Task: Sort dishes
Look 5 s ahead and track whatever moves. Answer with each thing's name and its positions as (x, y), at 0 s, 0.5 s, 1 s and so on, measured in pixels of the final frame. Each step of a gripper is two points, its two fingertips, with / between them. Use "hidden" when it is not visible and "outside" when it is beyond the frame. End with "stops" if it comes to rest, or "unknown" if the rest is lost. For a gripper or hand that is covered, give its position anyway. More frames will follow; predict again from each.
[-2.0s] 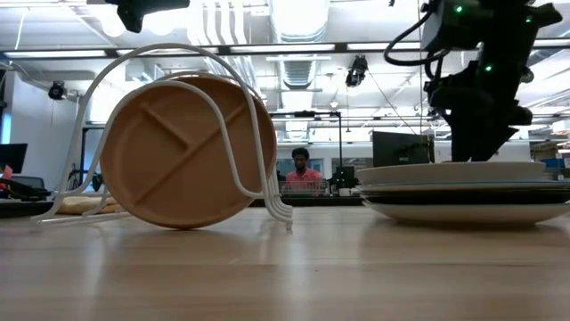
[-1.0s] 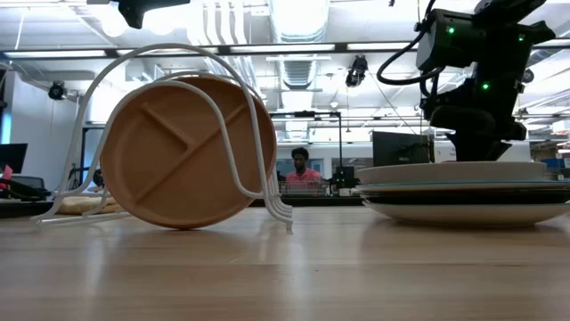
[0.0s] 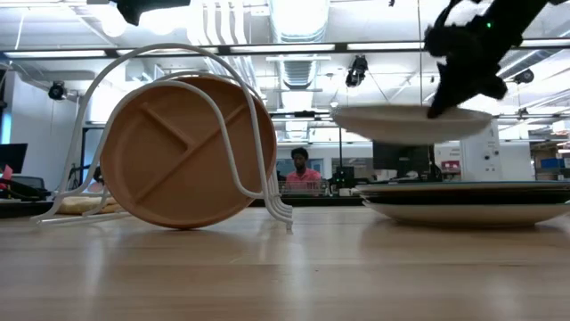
beige plate: (411, 124) (338, 42) (281, 37) (258, 63) (244, 89) (237, 116) (239, 132) (235, 140) (223, 146) (221, 147) (215, 148)
robot's left gripper: (189, 0)/outside (185, 9)/(188, 6) (180, 16)/(185, 15) stops
robot's right gripper: (430, 114)/(430, 115) (372, 39)/(372, 39) (330, 32)/(330, 32) (311, 49)/(311, 49) (290, 65)/(290, 65) (284, 85)/(284, 85) (285, 97)/(285, 97) (279, 100)/(284, 98) (275, 105)/(290, 99) (285, 110)/(305, 103) (295, 122)/(308, 120)

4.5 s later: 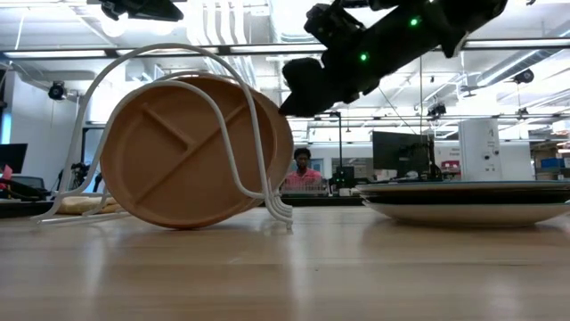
beige plate: (221, 147) (215, 148) (212, 148) (205, 148) stops
robot's left gripper: (179, 18)/(184, 17) (180, 18)/(185, 17) (180, 18)/(185, 17) (180, 18)/(185, 17) (188, 8)/(192, 5) outside outside outside (370, 26)/(379, 21) (388, 62)/(396, 61) (383, 92)/(389, 93)
robot's right gripper: (285, 110)/(305, 103) (295, 122)/(308, 120) (289, 152)/(290, 151) (283, 147)/(283, 147) (334, 151)/(334, 151) (377, 117)/(377, 117) (412, 115)/(412, 115) (445, 131)/(445, 131) (456, 156)/(456, 156) (477, 165)/(480, 166) (489, 164)/(495, 170)

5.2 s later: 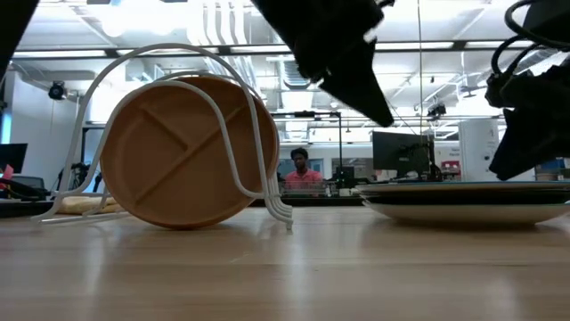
robot's left gripper: (386, 121)/(391, 124) (394, 156)/(401, 161) (399, 177)/(407, 183) (396, 174)/(405, 180) (389, 167)/(399, 174) (384, 172)/(394, 179) (383, 174)/(393, 180) (379, 181)/(389, 186) (374, 187)/(384, 193) (375, 188)/(386, 193) (386, 196)/(397, 202)
robot's right gripper: (494, 171)/(501, 178) (494, 177)/(501, 187) (492, 176)/(499, 186) (486, 177)/(493, 188) (477, 165)/(481, 178) (478, 167)/(481, 179) (486, 172)/(493, 180) (486, 172)/(492, 181) (490, 181)/(497, 189) (481, 173)/(487, 183) (481, 173)/(488, 185)

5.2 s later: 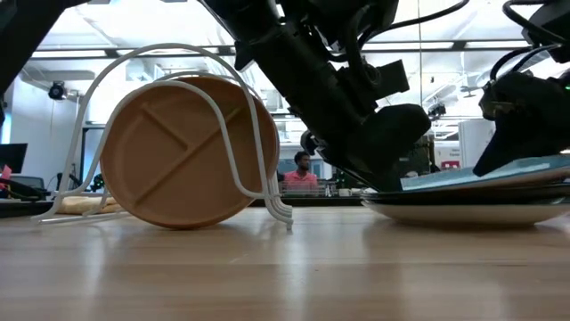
blue patterned plate: (474, 177) (474, 174) (473, 173) (474, 173) (476, 174) (475, 172) (469, 168) (471, 167) (474, 164) (476, 160) (474, 155)
robot's left gripper: (386, 197)/(398, 202) (388, 198)/(400, 204) (389, 199)/(401, 204) (396, 199)/(408, 204) (393, 192)/(403, 196) (392, 183)/(402, 188) (393, 178)/(403, 182) (395, 172)/(406, 176) (398, 157)/(410, 160) (410, 133)/(422, 133) (407, 121)/(419, 122)
robot's right gripper: (477, 173)/(483, 185) (473, 174)/(477, 179) (474, 175)/(476, 178) (482, 180)/(485, 184) (482, 180)/(485, 184) (475, 176)/(477, 179) (469, 167)/(470, 168) (469, 163)/(470, 164) (472, 160)/(472, 160) (471, 143)/(471, 144) (469, 140)/(469, 140)

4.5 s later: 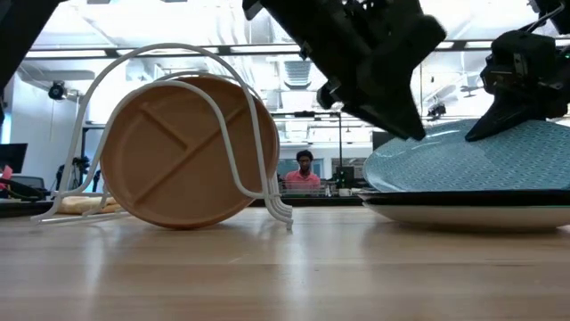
blue patterned plate: (476, 160) (474, 155) (472, 151) (470, 147) (456, 124) (424, 76) (404, 58) (378, 46) (346, 33) (305, 16) (273, 18)
robot's left gripper: (410, 133)/(422, 133) (407, 121)/(419, 122) (401, 85)/(413, 84) outside outside outside outside outside outside outside/(166, 2) (153, 0)/(160, 2)
robot's right gripper: (471, 143)/(471, 144) (469, 140)/(469, 140) (470, 132)/(470, 133) (461, 117)/(461, 117) (453, 93)/(453, 93) (437, 55)/(437, 55) (428, 33)/(428, 33) (409, 10)/(409, 10) outside outside outside

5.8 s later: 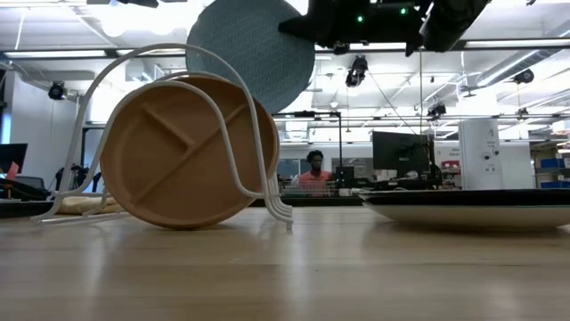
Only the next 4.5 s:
blue patterned plate: (250, 55) (242, 73) (239, 91) (235, 108) (231, 127) (229, 139) (227, 149) stops
robot's left gripper: (150, 1)/(157, 5) (147, 5)/(154, 8) (147, 6)/(154, 9) (146, 20)/(153, 24) (145, 28)/(152, 32) stops
robot's right gripper: (283, 27)/(283, 27) (274, 47)/(274, 47) (269, 61)/(269, 61) (265, 78)/(265, 78) (261, 95)/(261, 95) (260, 107)/(260, 107) (258, 115)/(259, 115) (257, 113)/(261, 114) (255, 111)/(263, 114) (253, 113)/(265, 118)

